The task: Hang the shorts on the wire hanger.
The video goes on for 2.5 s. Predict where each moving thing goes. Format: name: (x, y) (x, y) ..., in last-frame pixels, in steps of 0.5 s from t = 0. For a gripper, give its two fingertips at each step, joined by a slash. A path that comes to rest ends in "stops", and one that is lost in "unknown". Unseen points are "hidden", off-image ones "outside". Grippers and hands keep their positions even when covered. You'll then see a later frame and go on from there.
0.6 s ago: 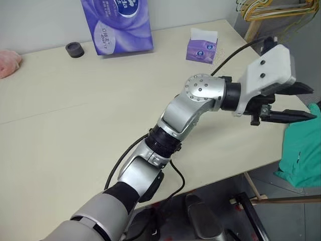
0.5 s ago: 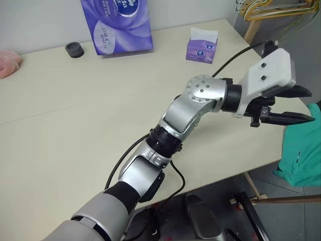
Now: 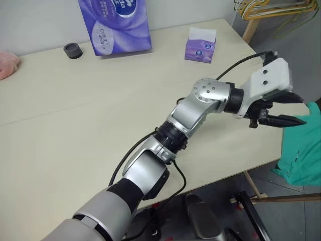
left gripper: (304, 101)/(306, 123) (304, 94)/(307, 116) (293, 93)/(296, 114) (270, 87)/(275, 106) (156, 103)/(173, 108) (103, 123)/(122, 122)
right gripper: outside outside outside outside (211, 102)/(233, 93) (198, 114)/(217, 107)

